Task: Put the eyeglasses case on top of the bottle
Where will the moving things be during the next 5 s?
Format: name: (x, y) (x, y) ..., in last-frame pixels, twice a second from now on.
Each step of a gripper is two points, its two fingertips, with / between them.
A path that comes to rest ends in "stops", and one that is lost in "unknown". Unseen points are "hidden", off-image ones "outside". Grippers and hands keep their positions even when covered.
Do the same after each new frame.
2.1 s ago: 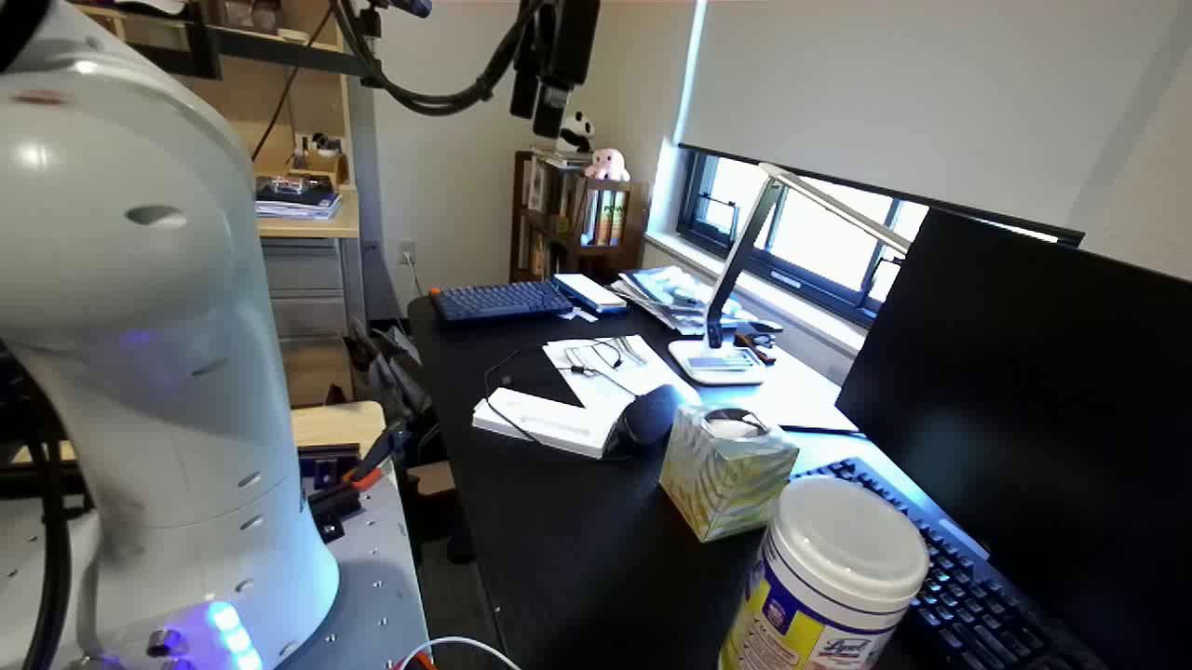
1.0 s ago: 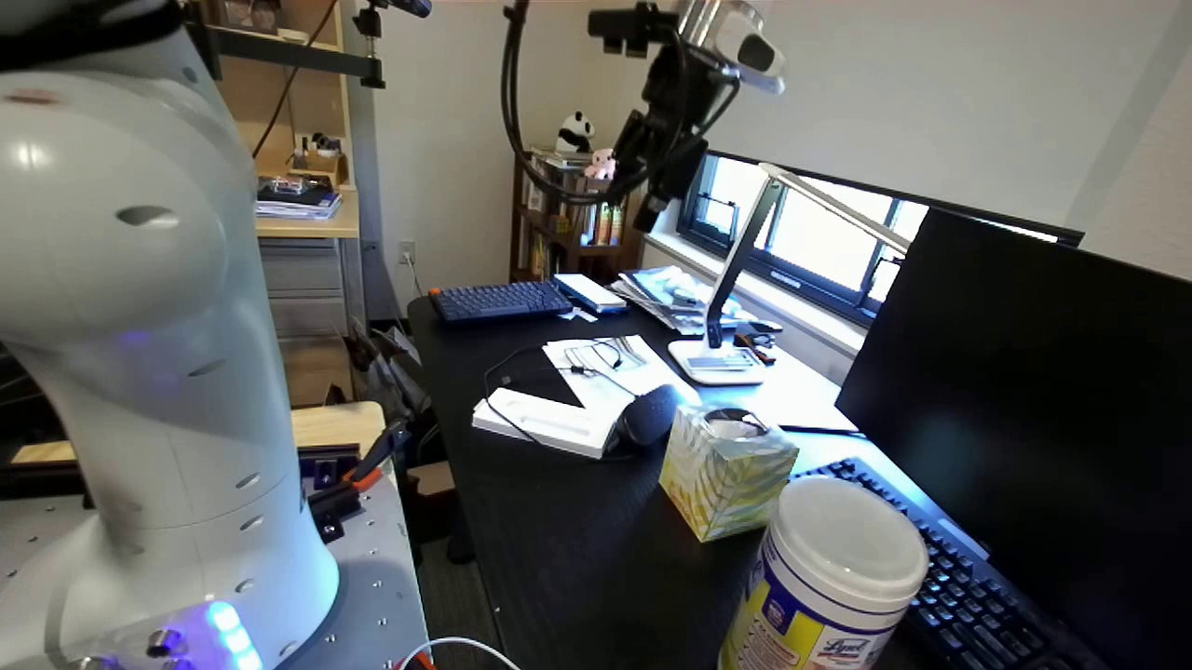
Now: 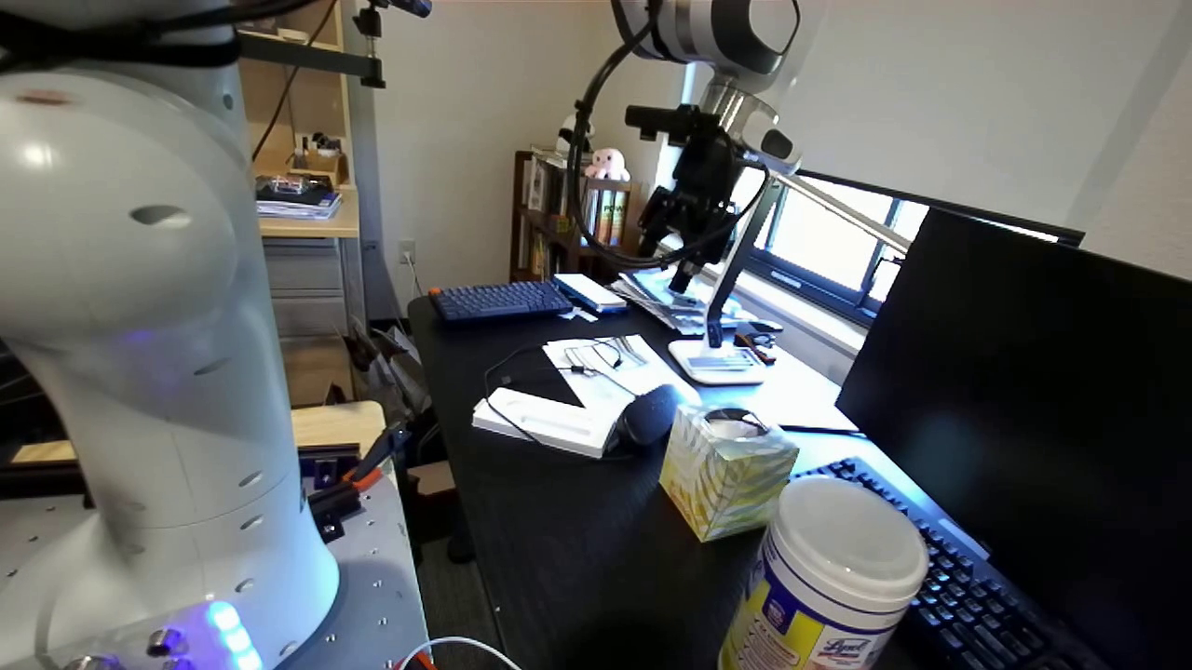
gripper: (675, 291)/(641, 270) (688, 348)/(654, 321) (684, 389)/(649, 362) (684, 415)/(651, 387) (678, 417)/(645, 389) (670, 418)/(637, 390) (675, 419)/(642, 391) (681, 424)/(648, 396) (678, 429)/(645, 400) stops

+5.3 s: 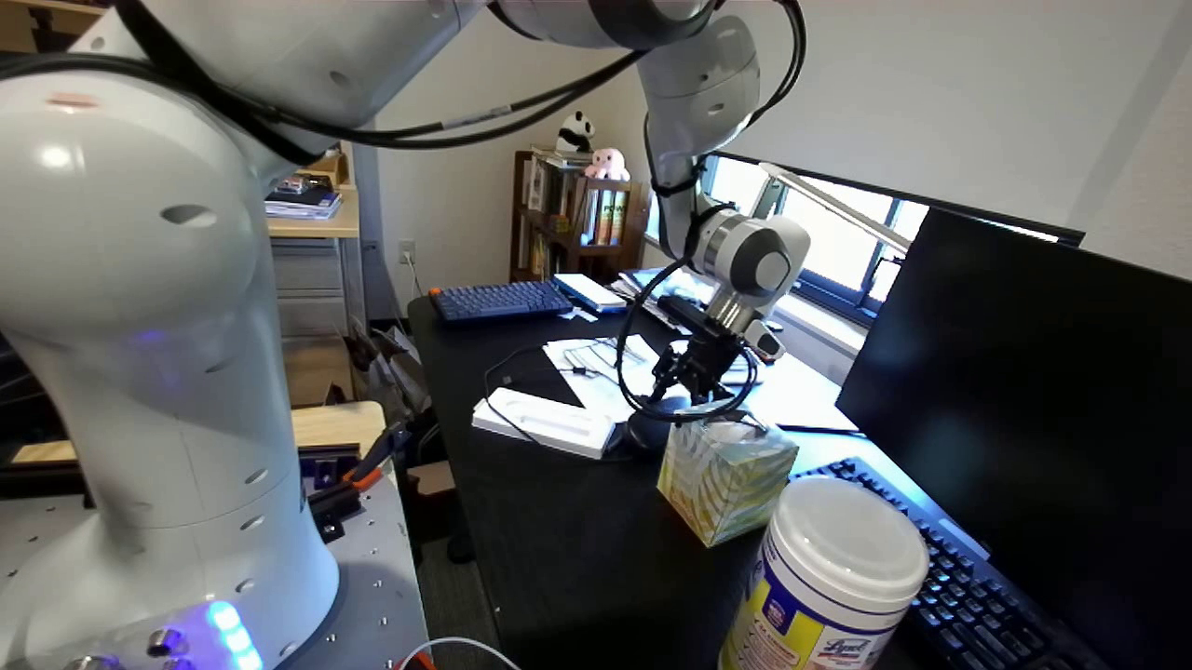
black eyeglasses case: (658, 421) (658, 419) (670, 392) (682, 355) (702, 332) (717, 334) (709, 326) (706, 306) (714, 313) (730, 322) (764, 344)
gripper: (680, 436)/(652, 409) (678, 435)/(653, 410) (690, 405)/(665, 385) (692, 356)/(666, 341) (712, 327)/(686, 313) (729, 344)/(703, 328) (720, 323)/(693, 311) (711, 309)/(699, 292) (705, 318)/(709, 294) (704, 319)/(709, 294) (750, 354)/(769, 322)

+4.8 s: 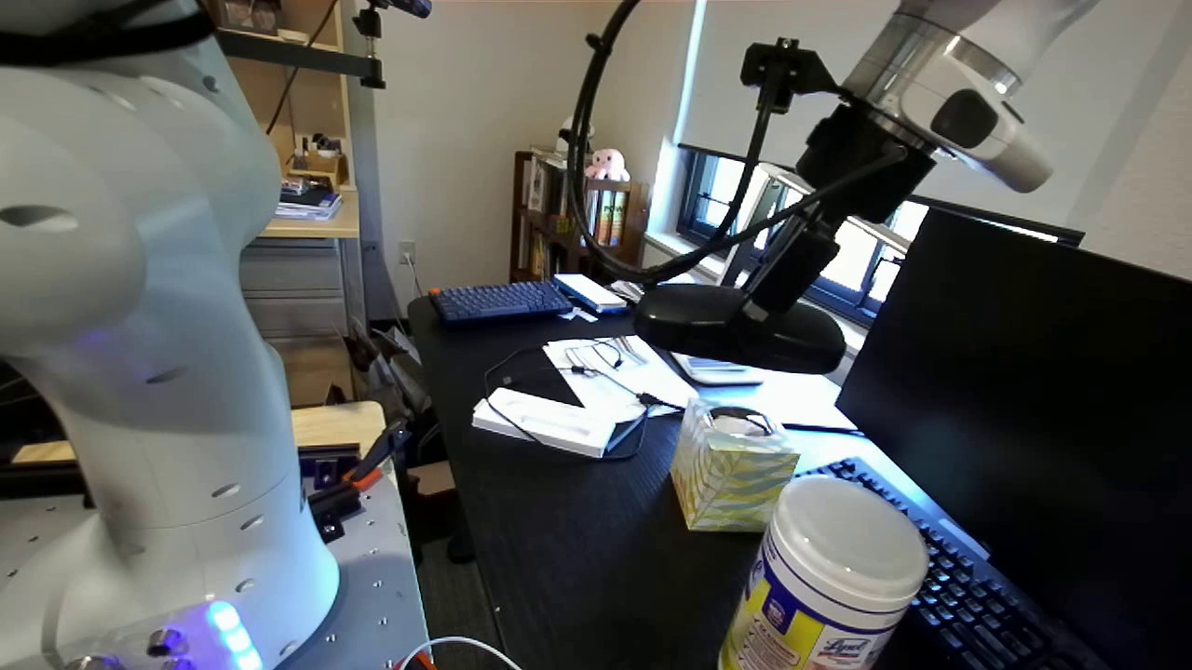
black eyeglasses case: (739, 328) (801, 368) (857, 417) (872, 459) (885, 488) (892, 506) (888, 510) (877, 509) stops
gripper: (732, 336)/(742, 308) (775, 376)/(812, 340) (827, 421)/(889, 389) (820, 450)/(889, 429) (841, 476)/(916, 466) (850, 492)/(922, 485) (849, 495)/(913, 485) (840, 497)/(896, 484) (841, 494)/(910, 478) (875, 490)/(946, 469) (884, 382)/(936, 350)

